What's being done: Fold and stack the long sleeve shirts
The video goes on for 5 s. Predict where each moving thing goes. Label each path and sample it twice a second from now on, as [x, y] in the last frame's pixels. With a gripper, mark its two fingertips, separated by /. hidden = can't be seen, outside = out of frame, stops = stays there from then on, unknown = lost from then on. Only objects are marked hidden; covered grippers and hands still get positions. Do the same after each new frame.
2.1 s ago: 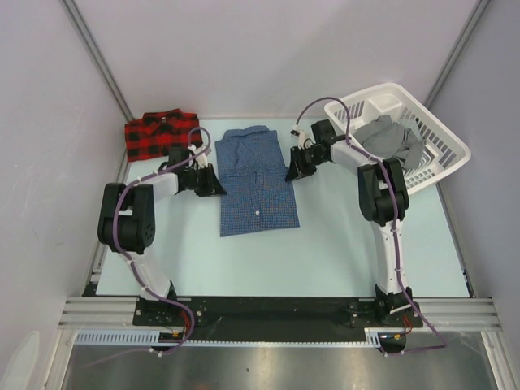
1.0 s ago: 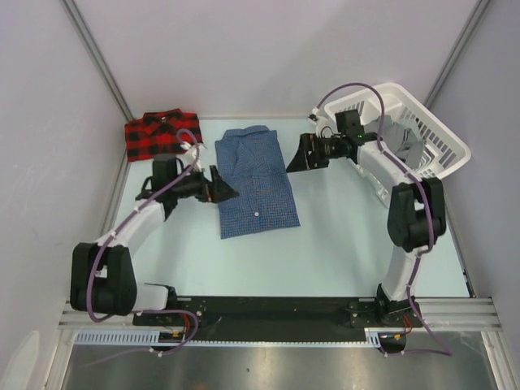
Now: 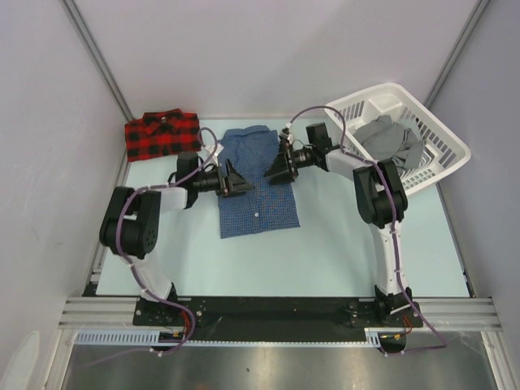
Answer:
blue checked shirt: [256, 182] [256, 182] [256, 182] [256, 182] [259, 206] [259, 209] [257, 203] [257, 201] [257, 201] [256, 200] [254, 193]
robot's left gripper: [246, 192]/[254, 187] [234, 189]/[247, 189] [252, 222]/[256, 239] [253, 229]/[254, 231] [261, 260]/[261, 260] [256, 222]/[256, 222] [244, 186]/[246, 190] [210, 190]/[221, 193] [217, 204]/[226, 203] [223, 196]/[223, 196] [222, 169]/[222, 169]
robot's right gripper: [265, 177]/[270, 184] [269, 178]/[273, 185] [270, 172]/[274, 174] [283, 175]/[288, 177] [290, 175]/[295, 176] [290, 168]/[295, 168] [289, 165]/[297, 167] [285, 180]/[293, 181] [285, 184]/[292, 184] [286, 180]/[286, 180] [281, 156]/[281, 156]

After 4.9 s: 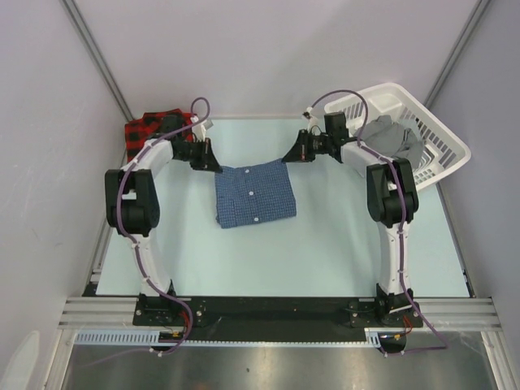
robot's left gripper: [222, 171]/[222, 171] [221, 173]/[222, 173] [208, 175]/[221, 174] [221, 211]/[232, 207] [229, 210]/[230, 210] [218, 198]/[229, 200] [243, 217]/[251, 210] [252, 196]/[262, 195] [236, 202]/[246, 196] [252, 179]/[262, 172] [211, 166]/[228, 163]
robot's right gripper: [282, 161]/[282, 161] [282, 164]/[282, 164] [287, 162]/[299, 166] [284, 202]/[293, 205] [287, 214]/[287, 214] [287, 195]/[299, 196] [269, 207]/[277, 214] [261, 184]/[268, 192] [274, 179]/[282, 187] [257, 166]/[264, 175] [260, 148]/[269, 150]

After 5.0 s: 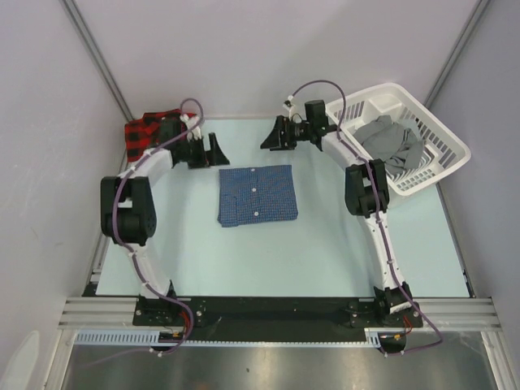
blue checked shirt: [258, 195] [258, 195] [258, 195] [260, 202] [267, 221] [268, 224] [268, 224] [268, 224] [242, 200] [186, 161] [236, 207]
robot's left gripper: [211, 166]/[228, 163] [140, 141]/[165, 138] [159, 174]/[179, 167] [157, 177]/[176, 170] [207, 202]/[218, 199] [233, 217]/[239, 213] [238, 212]/[244, 207] [243, 216]/[247, 212] [221, 188]/[221, 188] [202, 157]/[202, 157] [262, 215]/[264, 217]
robot's right gripper: [260, 148]/[269, 150] [228, 205]/[231, 199] [225, 228]/[227, 220] [232, 228]/[232, 228] [295, 266]/[293, 258] [284, 227]/[288, 217] [287, 226]/[293, 218] [287, 226]/[293, 218] [281, 208]/[297, 199] [279, 176]/[291, 188] [292, 198]/[302, 216]

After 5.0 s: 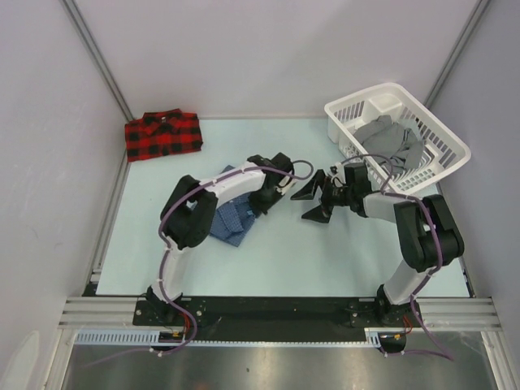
blue checked shirt: [236, 207] [237, 211] [237, 211] [240, 211] [255, 208] [258, 213] [257, 235] [257, 236] [257, 236] [260, 233] [269, 224]
robot's left gripper: [258, 215]/[258, 215] [245, 207]/[261, 215] [203, 188]/[219, 189] [195, 184]/[212, 183] [216, 171]/[227, 171] [234, 186]/[235, 186] [220, 232]/[225, 231] [215, 189]/[221, 190] [229, 201]/[229, 201] [211, 199]/[217, 200] [206, 193]/[214, 194]
robot's right gripper: [291, 198]/[301, 215] [271, 188]/[279, 200] [266, 209]/[276, 220] [266, 226]/[268, 227] [285, 212]/[285, 212] [287, 209]/[287, 209] [274, 212]/[274, 209] [284, 184]/[290, 174] [291, 231]/[302, 231] [291, 227]/[291, 227] [296, 198]/[296, 198]

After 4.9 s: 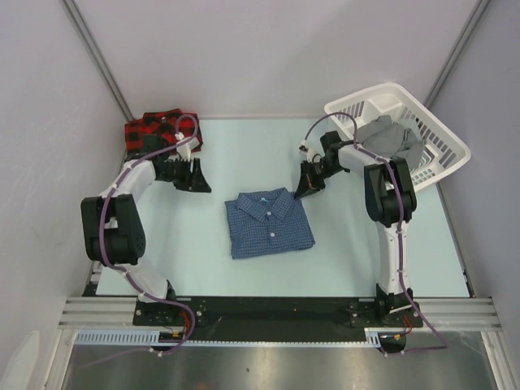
robot's left gripper: [203, 189]/[211, 190] [229, 202]/[236, 206] [232, 207]/[232, 207] [186, 165]/[209, 173] [193, 208]/[212, 203] [197, 218]/[215, 211] [226, 225]/[237, 223] [262, 247]/[271, 245] [252, 248]/[261, 240] [222, 221]/[232, 214] [204, 216]/[216, 201]
robot's right gripper: [295, 199]/[295, 199] [298, 202]/[298, 202] [300, 198]/[300, 198] [297, 176]/[308, 168] [250, 254]/[248, 244] [239, 260]/[238, 252] [248, 238]/[252, 216] [271, 241]/[279, 243] [287, 238]/[293, 245] [283, 233]/[291, 231] [240, 255]/[242, 244]

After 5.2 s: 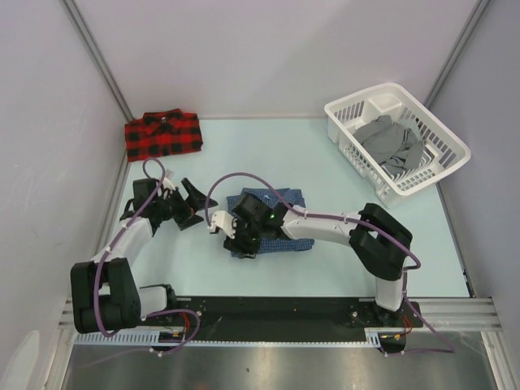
blue checked shirt: [271, 222] [270, 221] [270, 220] [269, 217] [259, 212] [234, 152] [205, 130] [191, 122] [185, 111] [175, 115] [169, 124]
robot's left gripper: [203, 218]/[216, 203] [200, 225]/[213, 209] [216, 231]/[227, 215] [235, 225]/[245, 209] [242, 191]/[242, 191] [223, 133]/[223, 133] [195, 114]/[195, 114] [183, 106]/[183, 106] [179, 95]/[179, 95] [163, 99]/[163, 99] [150, 111]/[150, 111]
robot's right gripper: [239, 257]/[240, 246] [234, 253]/[235, 248] [235, 242]/[235, 242] [234, 236]/[234, 236] [232, 222]/[238, 209] [285, 202]/[301, 185] [289, 204]/[304, 185] [289, 205]/[304, 186] [290, 207]/[305, 188] [290, 208]/[305, 189] [286, 209]/[300, 189]

